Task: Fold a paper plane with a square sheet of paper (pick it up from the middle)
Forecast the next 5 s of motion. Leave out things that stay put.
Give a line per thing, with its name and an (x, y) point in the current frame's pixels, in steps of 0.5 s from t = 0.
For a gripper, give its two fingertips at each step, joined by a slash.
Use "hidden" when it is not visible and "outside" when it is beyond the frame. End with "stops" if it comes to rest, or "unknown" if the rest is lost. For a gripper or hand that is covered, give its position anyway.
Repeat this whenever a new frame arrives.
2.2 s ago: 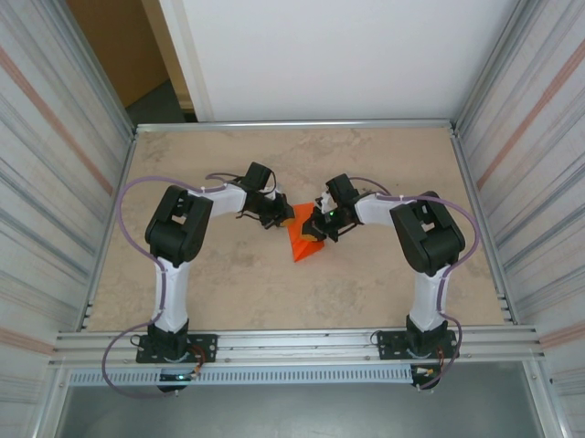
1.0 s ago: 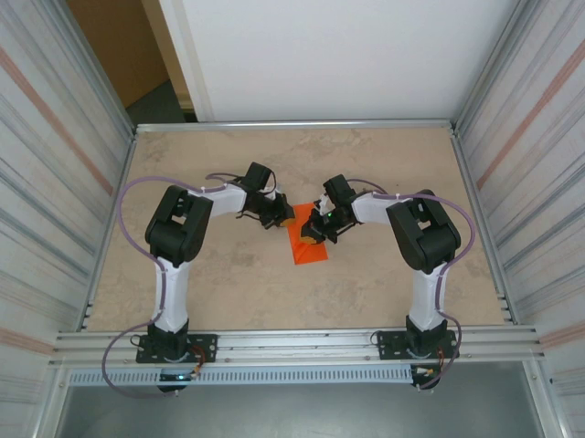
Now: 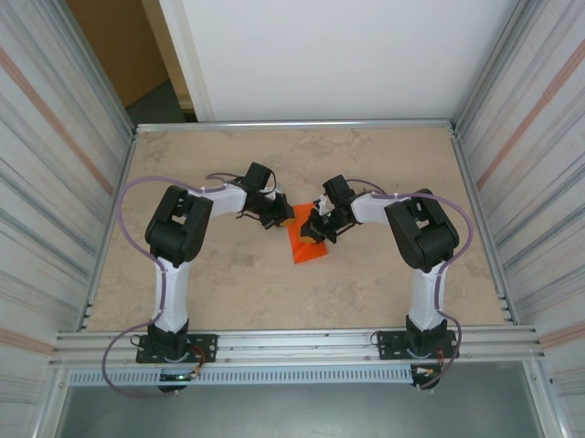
robot's left gripper: (295, 221)/(296, 221) (295, 221)/(296, 221) (293, 216)/(294, 214) (276, 216)/(279, 214) (288, 228)/(290, 227) (288, 230)/(290, 228) (295, 234)/(295, 234) (296, 237)/(296, 237) stops
robot's right gripper: (299, 239)/(299, 239) (299, 239)/(299, 239) (298, 238)/(300, 239) (293, 234)/(300, 238) (295, 235)/(301, 239) (294, 234)/(301, 239) (300, 239)/(300, 239) (300, 239)/(300, 239) (304, 233)/(304, 233) (305, 235)/(305, 235) (313, 236)/(313, 236)

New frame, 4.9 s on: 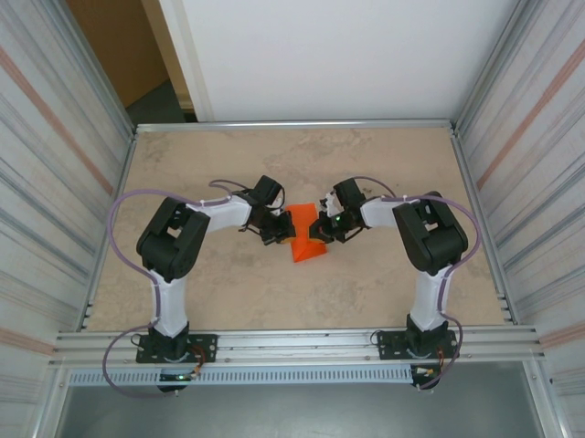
robot's left gripper: (294, 240)/(294, 240) (294, 239)/(294, 239) (294, 239)/(294, 239) (294, 238)/(294, 238) (309, 244)/(309, 244) (308, 250)/(308, 250) (307, 253)/(307, 253) (306, 255)/(306, 254) (299, 268)/(299, 268) (295, 257)/(295, 257) (297, 255)/(297, 255)
robot's right gripper: (309, 238)/(309, 238) (326, 224)/(326, 224) (303, 234)/(303, 234) stops

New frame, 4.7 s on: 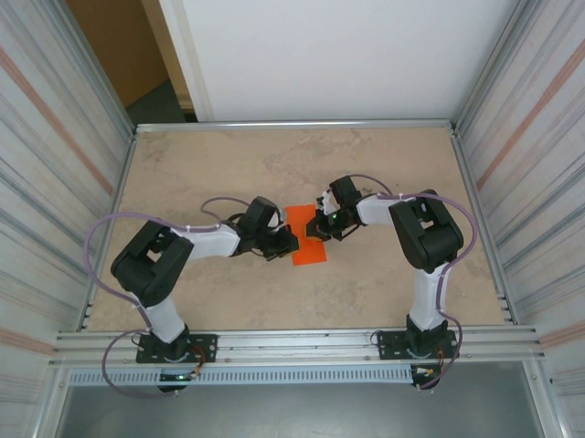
robot's left gripper: (300, 249)/(300, 249) (295, 259)/(295, 259) (295, 259)/(295, 259) (296, 259)/(296, 259) (298, 258)/(299, 258) (298, 259)/(298, 259) (296, 244)/(301, 241) stops
robot's right gripper: (305, 237)/(305, 237) (305, 236)/(305, 236) (299, 238)/(299, 238) (302, 246)/(302, 246) (302, 245)/(302, 245) (319, 222)/(319, 222) (321, 220)/(330, 225) (319, 226)/(329, 232) (310, 236)/(318, 241) (309, 237)/(315, 240) (307, 238)/(313, 241)

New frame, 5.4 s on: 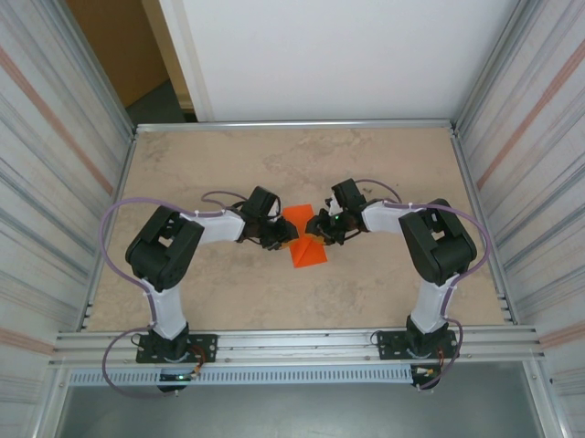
orange paper sheet: (303, 235) (303, 235) (305, 229) (307, 189) (301, 174) (301, 175) (294, 178) (281, 186) (280, 202) (279, 219) (279, 223)
robot's left gripper: (293, 242)/(297, 240) (293, 242)/(295, 241) (285, 238)/(288, 235) (277, 206)/(288, 194) (291, 201)/(297, 188) (295, 193)/(298, 187) (291, 191)/(292, 191) (270, 188)/(271, 188) (264, 213)/(264, 213) (282, 229)/(293, 231) (246, 220)/(266, 209)
robot's right gripper: (305, 234)/(311, 238) (304, 236)/(307, 238) (306, 236)/(306, 236) (310, 188)/(310, 188) (304, 176)/(304, 176) (304, 175)/(305, 176) (317, 176)/(322, 184) (347, 179)/(357, 188) (368, 180)/(380, 190) (375, 184)/(387, 194) (323, 204)/(335, 209)

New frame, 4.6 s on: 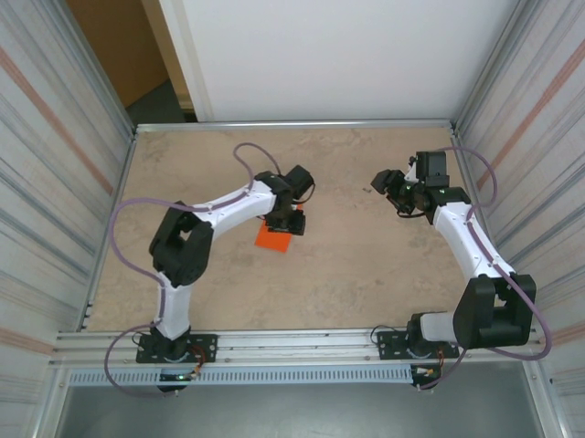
orange paper sheet: (279, 223) (279, 223) (279, 223) (284, 226) (299, 229) stops
robot's left gripper: (283, 230)/(297, 232) (235, 226)/(258, 211) (227, 227)/(248, 210) (233, 229)/(253, 213) (266, 243)/(283, 231) (277, 246)/(287, 239) (278, 249)/(287, 244) (284, 249)/(291, 244) (287, 237)/(292, 234) (291, 233)/(291, 233) (291, 234)/(291, 234)
robot's right gripper: (374, 184)/(386, 194) (311, 210)/(320, 213) (277, 229)/(284, 229) (285, 240)/(290, 239) (303, 226)/(310, 227) (301, 228)/(306, 230) (302, 232)/(307, 234) (303, 231)/(308, 233) (303, 231)/(308, 233) (302, 230)/(308, 233) (309, 221)/(326, 222)

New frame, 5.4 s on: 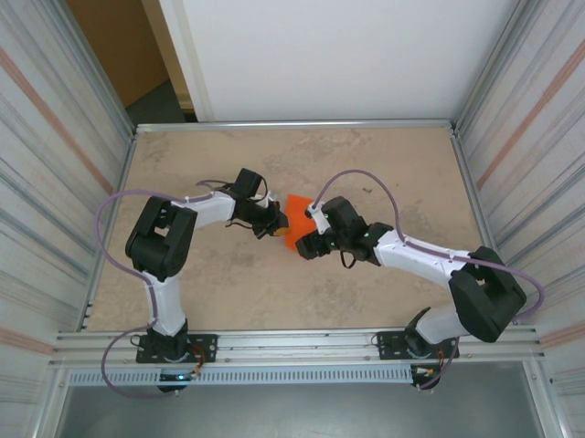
orange paper sheet: (301, 226) (301, 226) (301, 226) (300, 227) (299, 229) (295, 234) (293, 237) stops
robot's left gripper: (290, 230)/(291, 230) (292, 232)/(292, 232) (292, 233)/(292, 233) (292, 233)/(292, 233) (287, 233)/(290, 230) (288, 215)/(292, 211) (288, 229)/(290, 227) (287, 231)/(288, 231) (289, 231)/(289, 230) stops
robot's right gripper: (299, 244)/(317, 233) (291, 258)/(306, 240) (289, 252)/(303, 235) (294, 248)/(301, 240) (300, 246)/(301, 245) (295, 251)/(295, 251) (295, 256)/(296, 255) (297, 254)/(299, 252) stops

